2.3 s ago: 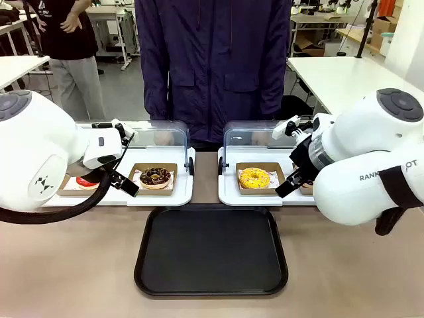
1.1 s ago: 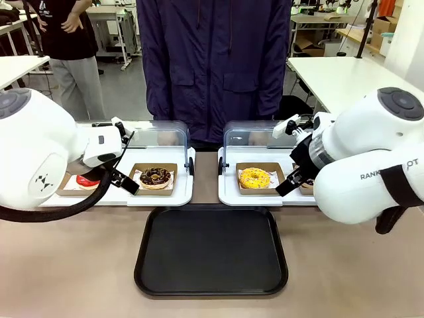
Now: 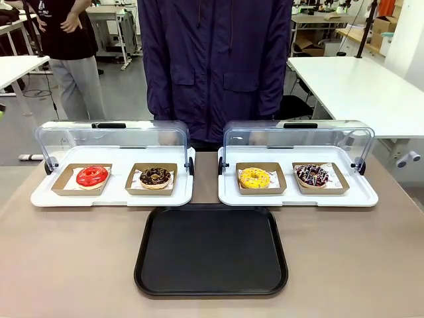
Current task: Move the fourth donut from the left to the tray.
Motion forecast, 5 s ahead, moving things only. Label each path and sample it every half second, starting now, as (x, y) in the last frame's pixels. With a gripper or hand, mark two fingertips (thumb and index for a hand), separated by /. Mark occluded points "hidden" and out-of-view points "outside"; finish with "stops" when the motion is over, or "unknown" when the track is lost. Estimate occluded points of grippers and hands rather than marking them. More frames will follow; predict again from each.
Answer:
robot's left gripper: (8, 129)/(11, 120) outside outside stops

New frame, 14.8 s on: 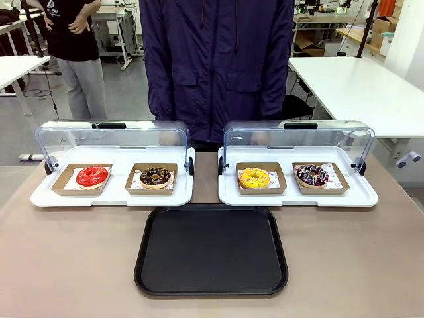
human hand on the left: (176, 142)/(170, 148) (176, 142)/(170, 148) (176, 142)/(170, 148) (175, 142)/(170, 148) (174, 142)/(169, 148) (174, 142)/(168, 148) (173, 142)/(168, 148) (173, 142)/(168, 148) (167, 142)/(161, 148) (159, 142)/(153, 148) (161, 142)/(156, 148)
human hand on the right: (253, 142)/(258, 148) (253, 142)/(258, 148) (253, 142)/(258, 148) (253, 142)/(258, 148) (252, 142)/(257, 148) (278, 131)/(283, 141) (305, 120)/(308, 134) (331, 109)/(334, 127) (330, 110)/(333, 127) stops

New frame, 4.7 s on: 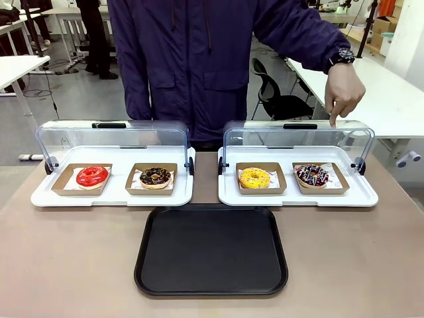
human hand on the left: (156, 142)/(150, 148) (165, 142)/(159, 148) (173, 142)/(168, 148) stops
robot's right gripper: outside outside (380, 123)/(386, 142) (347, 160)/(356, 183) (344, 167)/(351, 191) (342, 168)/(349, 192) (338, 174)/(346, 198) (337, 174)/(344, 198) (336, 174)/(343, 197) (335, 181)/(340, 196) (337, 186)/(339, 194)

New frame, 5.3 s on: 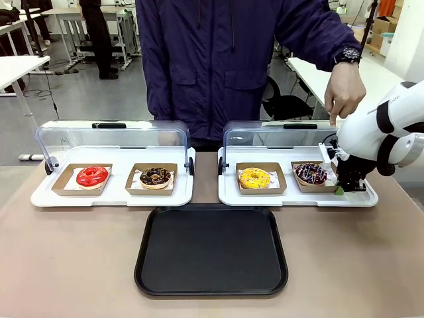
white-drizzled chocolate donut in a cardboard box: (317, 176) (316, 174) (318, 167) (316, 156) (297, 159) (270, 169) (270, 170) (249, 184) (223, 200) (208, 217) (205, 229)
human hand on the right: (328, 112)/(333, 126) (309, 104)/(314, 115) (262, 130)/(264, 137) (253, 142)/(258, 148) (251, 142)/(256, 148) (251, 142)/(256, 148) (251, 142)/(256, 148) (251, 142)/(256, 148) outside outside outside
robot's right gripper: (337, 189)/(339, 194) (337, 190)/(338, 190) (338, 186)/(338, 187) (339, 171)/(339, 172) (322, 176)/(322, 176) (291, 190)/(291, 190) (292, 190)/(292, 191) (269, 209)/(269, 210) (242, 224)/(242, 224) (233, 240)/(233, 241) (230, 255)/(230, 256)

